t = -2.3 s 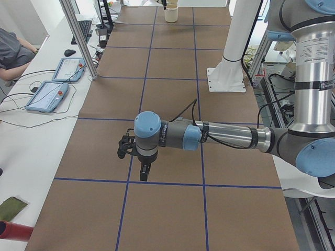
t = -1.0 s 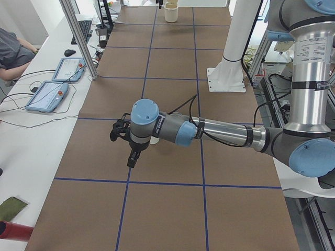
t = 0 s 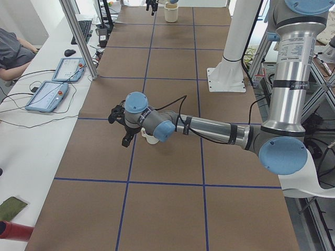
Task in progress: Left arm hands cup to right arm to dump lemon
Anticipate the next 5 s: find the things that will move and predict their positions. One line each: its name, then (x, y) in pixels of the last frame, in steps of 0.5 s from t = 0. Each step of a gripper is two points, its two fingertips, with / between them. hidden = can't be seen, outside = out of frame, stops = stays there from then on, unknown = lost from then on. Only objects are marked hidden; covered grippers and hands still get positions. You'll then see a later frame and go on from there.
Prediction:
white mug: (152, 136) (152, 136) (152, 136) (153, 136) (153, 132) (152, 120) (145, 99) (134, 73) (134, 65) (134, 58) (135, 52)
robot's left gripper: (127, 144)/(136, 130) (138, 139)/(143, 125) (145, 142)/(149, 129) (150, 142)/(153, 133) (152, 136)/(152, 135) (151, 121)/(151, 120) (144, 92)/(144, 92) (137, 74)/(137, 74) (135, 64)/(134, 64) (138, 55)/(137, 55) (139, 53)/(139, 52)
robot's right gripper: (152, 15)/(147, 11) (152, 19)/(147, 15) (152, 20)/(147, 16) (152, 20)/(147, 16) (152, 20)/(147, 16) (150, 20)/(144, 16) (146, 27)/(140, 21) (144, 38)/(138, 30) (144, 43)/(139, 34) (146, 48)/(140, 38) (148, 49)/(143, 39)

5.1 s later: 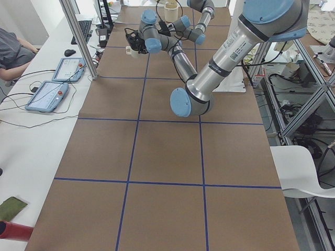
white mug: (135, 51) (139, 49) (142, 48) (144, 46) (146, 45) (146, 45) (147, 45) hidden hidden (139, 27) (142, 18)
robot's left gripper: (140, 53)/(139, 52) (144, 51)/(143, 51) (147, 49)/(147, 49) (150, 48)/(149, 47) (151, 47)/(151, 47) (152, 47)/(151, 46) (153, 50)/(150, 43) (147, 52)/(143, 39) (138, 68)/(136, 55) (130, 94)/(132, 81) (129, 109)/(134, 96)
robot's right gripper: (148, 49)/(143, 39) (149, 49)/(143, 39) (149, 50)/(144, 39) (150, 50)/(144, 39) (150, 50)/(144, 39) (150, 50)/(145, 40) (150, 50)/(145, 41) (149, 48)/(144, 39) (144, 40)/(141, 33) (140, 32)/(138, 26) (142, 24)/(142, 18)

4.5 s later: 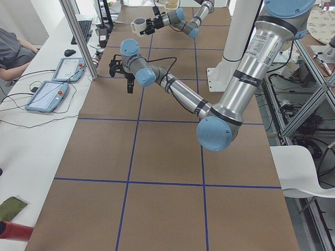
white mug: (139, 27) (142, 18) (152, 10) (158, 7) (164, 3) hidden hidden hidden hidden hidden hidden
robot's left gripper: (130, 94)/(132, 81) (129, 109)/(134, 96) (131, 112)/(137, 99) (132, 118)/(139, 105) stops
robot's right gripper: (140, 32)/(138, 26) (142, 24)/(142, 18) (152, 15)/(151, 11) (159, 8)/(158, 6) (165, 3)/(164, 4) outside/(169, 4) outside/(170, 1) outside outside outside outside

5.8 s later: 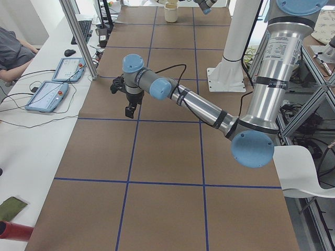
white mug: hidden hidden (161, 2) (157, 3) (148, 9) (138, 16) (131, 23) (130, 30) (130, 37) (130, 42) (132, 45)
robot's left gripper: (132, 117)/(139, 105) (132, 118)/(140, 105) (132, 117)/(140, 105) (132, 116)/(140, 103) (132, 112)/(139, 99) (132, 99)/(137, 85) (135, 76)/(136, 62) (139, 63)/(137, 50) (137, 58)/(135, 46) (135, 57)/(132, 45) (136, 56)/(133, 44)
robot's right gripper: outside outside/(173, 0) outside/(167, 0) (159, 5)/(157, 4) (146, 12)/(144, 9) (136, 19)/(134, 14) (132, 32)/(129, 25) (130, 42)/(127, 34) (131, 48)/(129, 39) (134, 52)/(131, 42) (136, 54)/(133, 44)

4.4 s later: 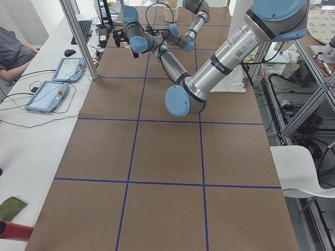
white mug: (129, 42) (131, 44) (133, 46) (135, 48) stops
robot's left gripper: (135, 57)/(132, 45) (136, 56)/(132, 44) (138, 56)/(135, 45) (140, 55)/(138, 46) (140, 53)/(139, 48) (140, 53)/(139, 49) (140, 52)/(139, 49) (139, 51)/(139, 51) stops
robot's right gripper: (134, 51)/(131, 41) (136, 53)/(133, 44) (137, 54)/(134, 44) (137, 54)/(134, 44) (137, 54)/(134, 44) (137, 54)/(134, 44) (138, 54)/(135, 44) (138, 54)/(136, 43) (142, 54)/(139, 43) (152, 54)/(149, 43) (162, 46)/(157, 36)

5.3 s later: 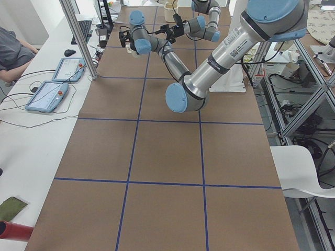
white mug: (135, 50) (133, 52) (132, 53) (130, 62) (130, 79) (136, 100) (143, 122) (150, 135) (152, 139) stops
robot's left gripper: (137, 53)/(137, 52) (137, 53)/(137, 53) (135, 55)/(135, 54) (132, 64)/(132, 64) (130, 80)/(130, 79) (132, 101)/(132, 100) (141, 125)/(141, 124) (149, 139)/(149, 138) (151, 142)/(151, 141) (149, 143)/(151, 138) (137, 151)/(143, 138)
robot's right gripper: (159, 42)/(155, 33) (152, 38)/(148, 29) (141, 32)/(139, 24) (135, 29)/(134, 21) (135, 25)/(134, 18) (138, 18)/(137, 12) (141, 10)/(140, 5) (142, 4)/outside stops

